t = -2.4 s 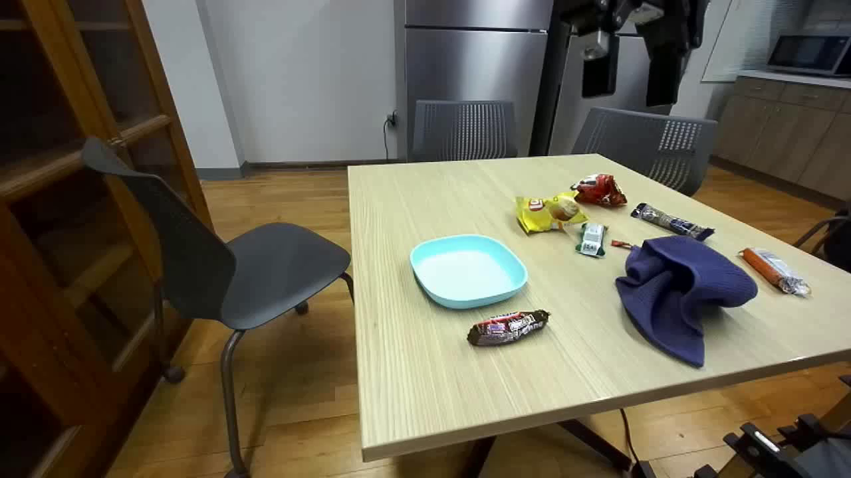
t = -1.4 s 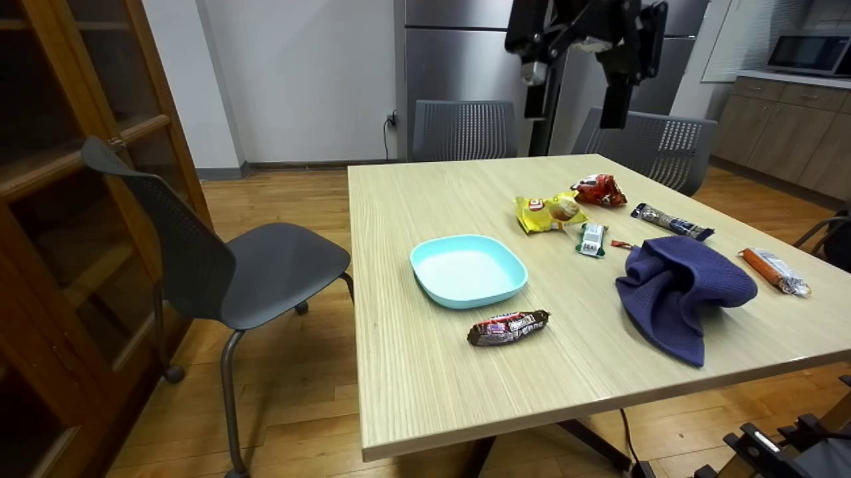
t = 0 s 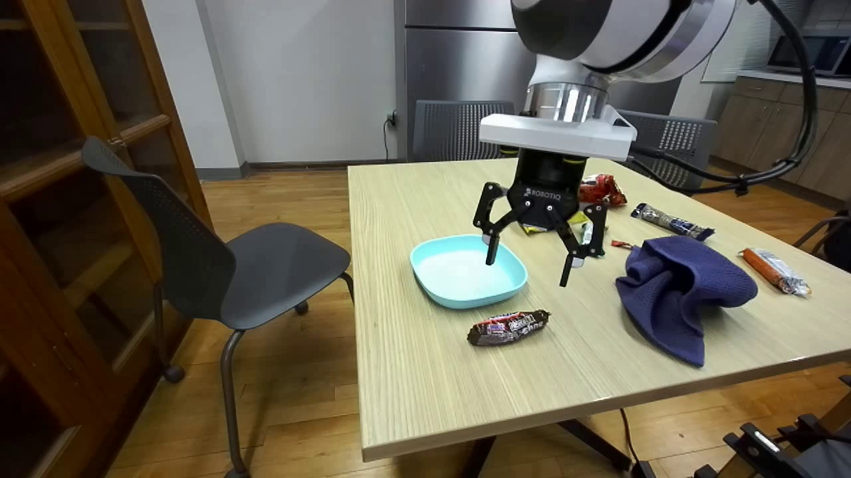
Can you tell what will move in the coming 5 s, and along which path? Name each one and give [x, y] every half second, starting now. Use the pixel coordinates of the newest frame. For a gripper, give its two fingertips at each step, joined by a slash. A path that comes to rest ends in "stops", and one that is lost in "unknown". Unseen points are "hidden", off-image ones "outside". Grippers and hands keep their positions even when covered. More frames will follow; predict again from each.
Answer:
brown Snickers candy bar: [508, 328] [508, 328] [508, 328] [508, 328] [508, 330] [509, 333] [509, 327] [508, 313] [507, 299] [498, 287] [484, 275]
gripper: [560, 284]/[492, 266] [574, 316]/[510, 297] [574, 322]/[510, 302] [572, 331]/[509, 311] [554, 337]/[496, 314] [546, 348]/[491, 326] [524, 346]/[502, 337] [516, 344]/[509, 341] [516, 324]/[508, 321] [503, 281]/[496, 279] [478, 259]/[473, 256]

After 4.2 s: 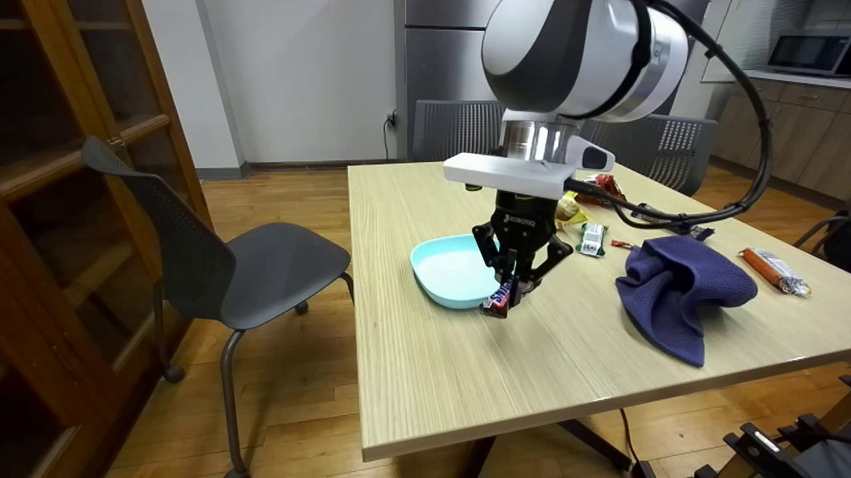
brown Snickers candy bar: [507, 293] [493, 282] [479, 271] [469, 268] [469, 284] stops
gripper: [513, 306]/[506, 303] [493, 267]/[486, 264] [472, 261]/[467, 258] [470, 280]/[465, 278] [471, 283]/[462, 278] [484, 271]/[453, 255] [558, 247]/[501, 240] [651, 210]/[589, 216] [660, 205]/[598, 212] [659, 205]/[597, 212] [647, 207]/[593, 210]

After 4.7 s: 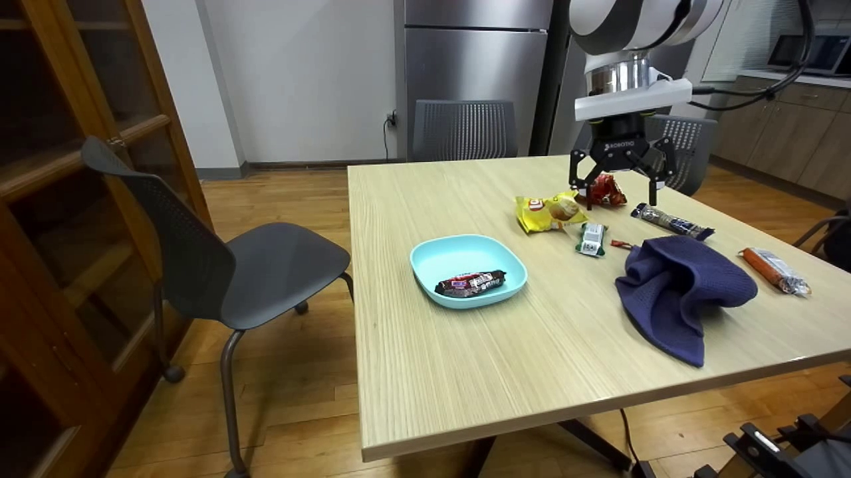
green and white snack bar: [592, 239] [592, 239] [592, 239] [592, 239] [592, 239] [592, 239] [595, 239] [597, 231] [581, 225] [543, 231] [504, 237]
gripper: [651, 206]/[593, 210] [644, 210]/[592, 212] [632, 224]/[584, 226] [622, 229]/[576, 231] [621, 234]/[575, 236] [617, 239]/[580, 240] [605, 241]/[588, 241] [610, 235]/[593, 234] [596, 226]/[578, 224] [558, 239]/[540, 236] [515, 245]/[498, 241]

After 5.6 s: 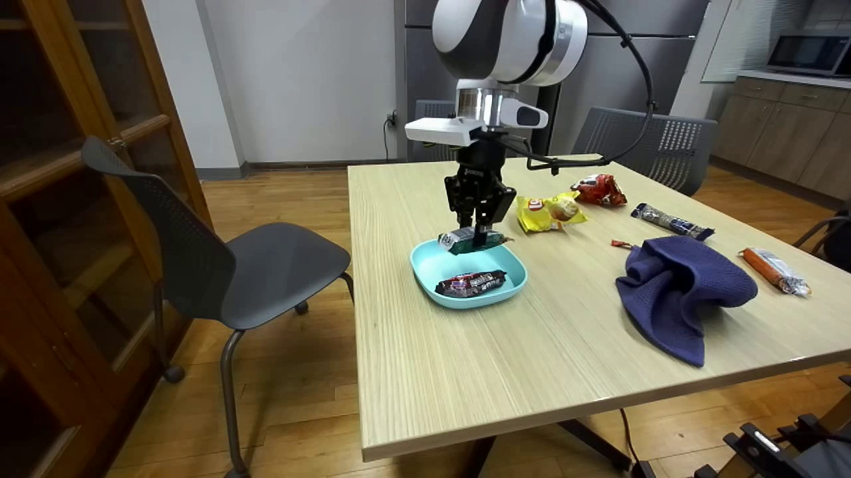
green and white snack bar: [473, 240] [461, 259] [456, 256] [454, 260] stops
gripper: [479, 246]/[466, 241] [466, 265]/[453, 259] [461, 262]/[449, 256] [472, 254]/[443, 241] [511, 232]/[471, 223] [602, 208]/[546, 212] [685, 177]/[627, 194] [730, 168]/[680, 185] [734, 173]/[686, 189] [734, 173]/[686, 189] [742, 177]/[700, 194]

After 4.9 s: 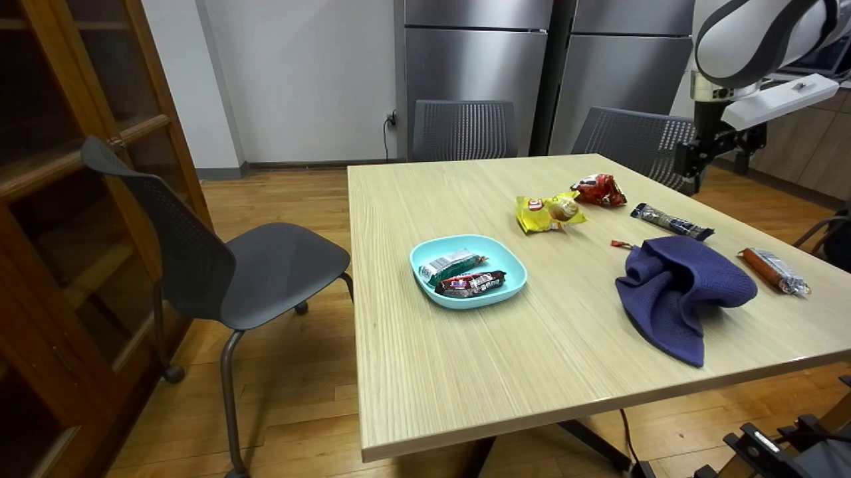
dark blue and silver snack bar: [672, 222] [672, 222] [672, 222] [672, 222] [673, 222] [674, 223] [675, 223] [679, 210] [683, 197] [682, 208] [680, 223]
gripper: [739, 174]/[696, 191] [738, 185]/[698, 200] [714, 195]/[677, 209] [707, 207]/[671, 219] [712, 216]/[676, 229] [706, 220]/[683, 229] [697, 226]/[687, 230] [696, 221]/[686, 225] [706, 197]/[696, 203] [699, 184]/[691, 191] [700, 168]/[690, 180]

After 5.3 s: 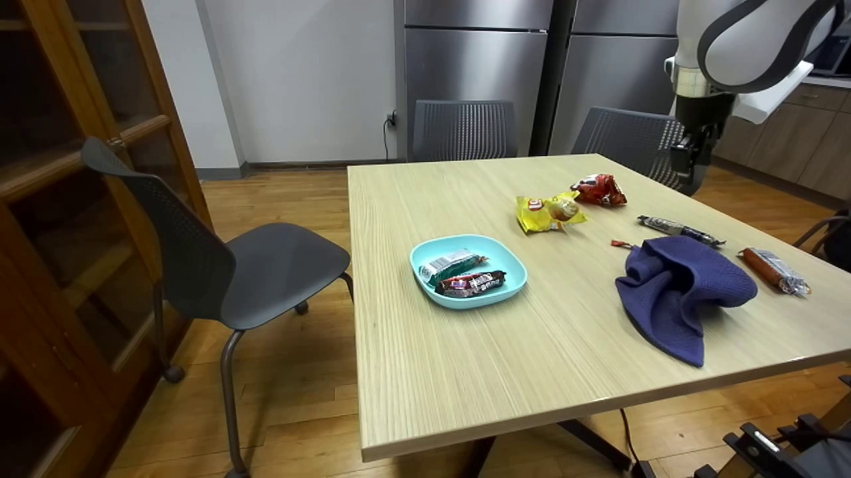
gripper: [704, 164]/[687, 183] [703, 165]/[687, 184] [693, 181]/[673, 200] [686, 195]/[671, 212] [678, 215]/[674, 233] [684, 222]/[681, 240] [683, 226]/[676, 242] [683, 226]/[673, 240] [680, 230]/[673, 240] [678, 232]/[675, 236] [679, 216]/[676, 220]

